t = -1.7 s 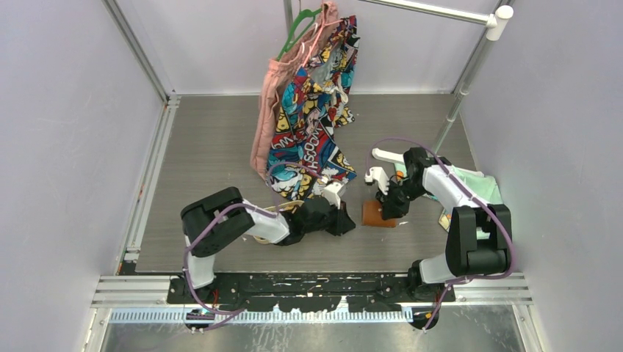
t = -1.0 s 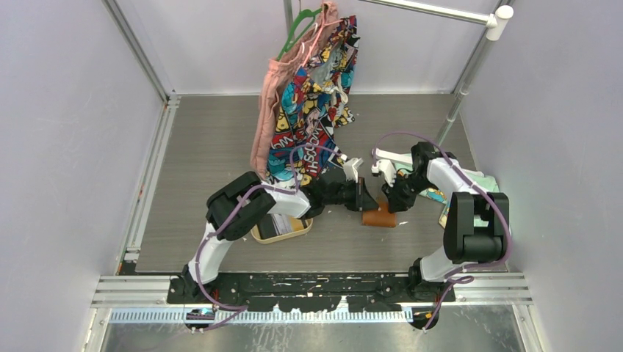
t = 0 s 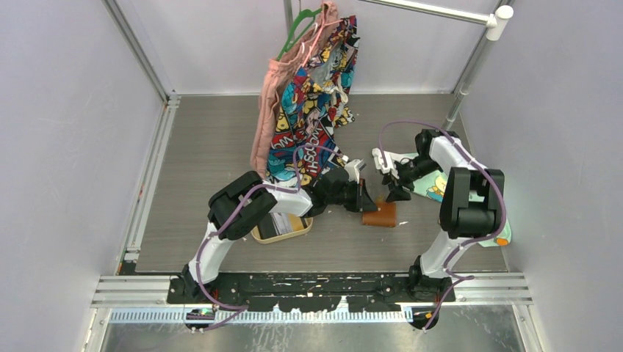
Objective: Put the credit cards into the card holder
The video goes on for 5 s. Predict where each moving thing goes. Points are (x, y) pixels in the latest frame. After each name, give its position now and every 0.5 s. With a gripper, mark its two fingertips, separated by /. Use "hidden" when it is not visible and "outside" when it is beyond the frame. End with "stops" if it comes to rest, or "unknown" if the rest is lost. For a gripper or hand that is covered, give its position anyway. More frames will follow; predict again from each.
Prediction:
robot's right gripper: (386, 201)/(382, 185) (382, 200)/(379, 192) (380, 197)/(379, 194) (381, 196)/(381, 194) (381, 196)/(380, 194) (381, 196)/(381, 196) (379, 203)/(379, 203) stops

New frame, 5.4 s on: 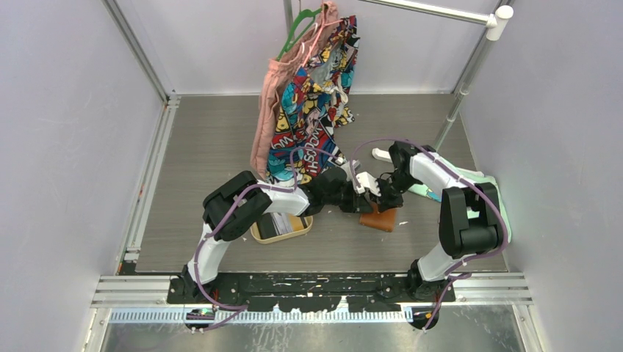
brown leather card holder: (378, 217) (378, 218) (378, 220) (377, 221) (377, 222) (376, 223) (376, 223) (375, 223) (370, 222) (364, 221) (356, 221)
robot's left gripper: (371, 209)/(371, 209) (371, 209)/(371, 209) (371, 209)/(371, 209) (371, 210)/(371, 210) (370, 210)/(371, 210) (369, 211)/(370, 211) (369, 211)/(370, 211) (368, 213)/(369, 213) (360, 213)/(362, 213) (354, 214)/(357, 214) (347, 212)/(348, 212)
robot's right gripper: (379, 211)/(379, 211) (378, 212)/(378, 212) (378, 213)/(378, 213) (378, 216)/(378, 216) (378, 217)/(378, 217) (377, 219)/(377, 219) (377, 220)/(377, 220) (376, 220)/(376, 220) (370, 220)/(370, 220) (364, 219)/(364, 219) (357, 220)/(357, 220)

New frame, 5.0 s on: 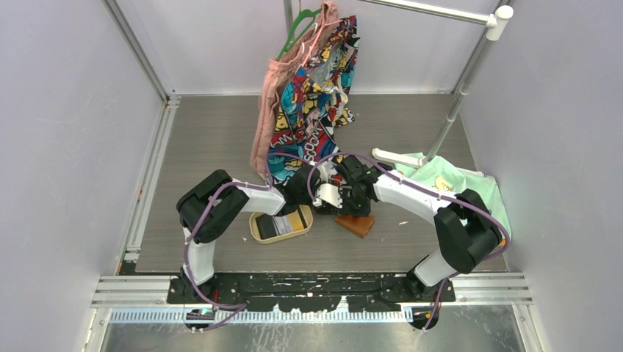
robot's left gripper: (347, 212)/(348, 212) (348, 211)/(349, 211) (347, 203)/(349, 204) (317, 186)/(332, 205) (329, 205)/(336, 210) (333, 208)/(339, 210) (333, 210)/(339, 212) (337, 209)/(340, 210) (347, 216)/(348, 216) stops
robot's right gripper: (357, 220)/(357, 220) (361, 221)/(363, 212) (370, 194)/(380, 176) (355, 205)/(366, 186) (359, 207)/(363, 200) (361, 211)/(363, 208) (361, 209)/(361, 209) stops

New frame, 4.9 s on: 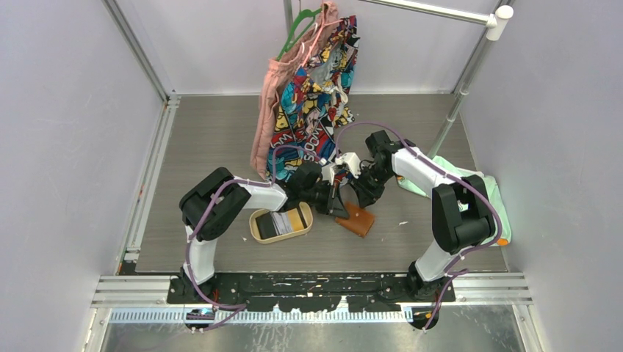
robot's left gripper: (348, 217)/(349, 217) (348, 216)/(349, 217) (348, 216)/(349, 216) (348, 217)/(349, 217) (348, 217)/(349, 217) (347, 218)/(348, 218) (348, 218)/(348, 218) (348, 218)/(348, 218) (347, 219)/(348, 219) (342, 214)/(346, 214) (327, 185)/(335, 192)
robot's right gripper: (361, 206)/(362, 203) (361, 205)/(361, 205) (357, 208)/(357, 208) (357, 212)/(357, 212) (357, 213)/(357, 213) (355, 216)/(355, 216) (356, 220)/(356, 220) (356, 222)/(356, 222) (356, 225)/(356, 225) (357, 224)/(361, 209) (383, 185)/(405, 168)

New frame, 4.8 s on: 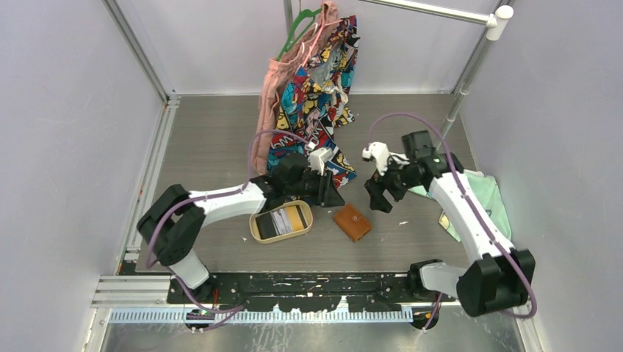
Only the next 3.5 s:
robot's left gripper: (339, 200)/(344, 202) (289, 161)/(311, 179) (248, 164)/(274, 180) (237, 171)/(263, 187) (247, 165)/(275, 180) (246, 160)/(274, 176) (240, 160)/(269, 176) (240, 161)/(269, 177)
robot's right gripper: (371, 206)/(383, 187) (389, 154)/(418, 143) (395, 133)/(427, 128) (399, 140)/(431, 137) (405, 141)/(437, 138) (398, 146)/(429, 138) (399, 141)/(430, 136) (400, 141)/(431, 136)

